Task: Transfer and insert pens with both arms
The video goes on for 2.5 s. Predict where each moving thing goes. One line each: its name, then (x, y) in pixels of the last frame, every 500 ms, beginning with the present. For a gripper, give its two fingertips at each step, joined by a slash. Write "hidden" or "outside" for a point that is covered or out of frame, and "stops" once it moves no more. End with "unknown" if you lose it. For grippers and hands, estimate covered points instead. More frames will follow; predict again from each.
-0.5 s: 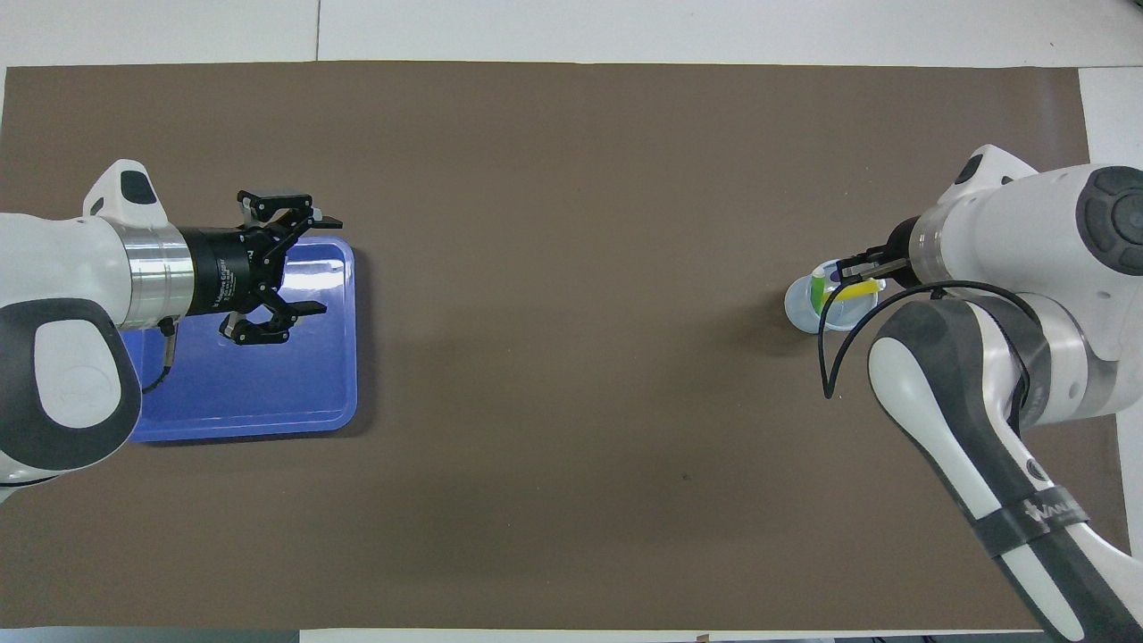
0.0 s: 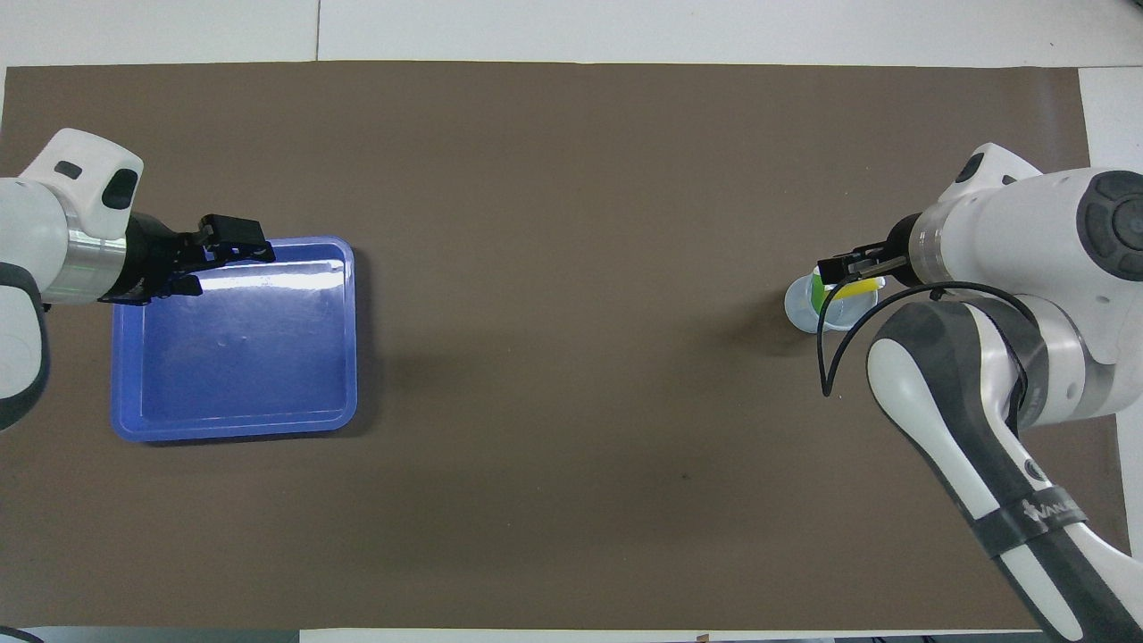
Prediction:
robot's left gripper: (273, 252)/(208, 285) (192, 237)/(102, 260) (160, 294)/(65, 300) (152, 283)/(53, 283) (144, 278)/(43, 277) (138, 277)/(37, 276)
robot's right gripper: (891, 251)/(830, 267) (938, 226)/(860, 241) (1017, 223)/(924, 235) (1057, 257)/(958, 268) (1057, 260)/(957, 271) (1047, 267)/(947, 271)

